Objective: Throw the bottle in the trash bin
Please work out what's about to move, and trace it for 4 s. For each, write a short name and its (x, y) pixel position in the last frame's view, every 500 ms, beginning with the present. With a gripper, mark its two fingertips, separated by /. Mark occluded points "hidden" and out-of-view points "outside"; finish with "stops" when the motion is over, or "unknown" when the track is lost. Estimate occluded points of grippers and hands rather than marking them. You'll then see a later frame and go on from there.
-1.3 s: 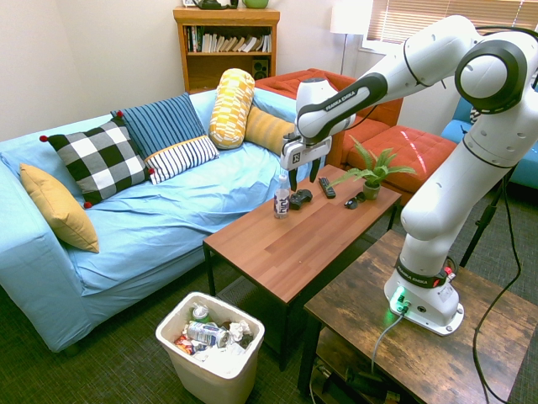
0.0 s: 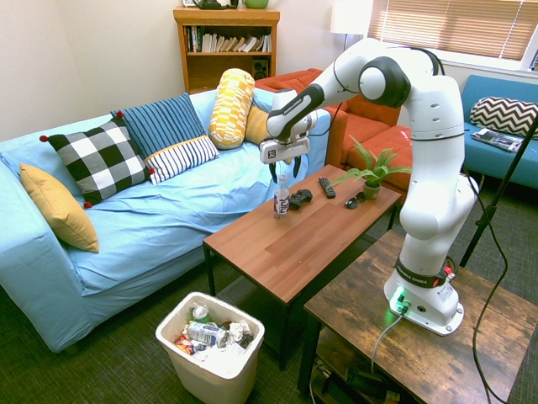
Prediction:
clear plastic water bottle: (282, 198) (282, 198) (282, 198) (282, 198) (282, 197) (275, 193) (257, 198) (233, 240) (215, 271)
robot gripper: (276, 183)/(295, 178) (274, 187)/(293, 182) (274, 188)/(293, 183) (275, 188)/(292, 184) (277, 187)/(290, 185) (273, 183)/(282, 181) (256, 189)/(266, 185) (231, 233)/(240, 226) (212, 265)/(222, 257)

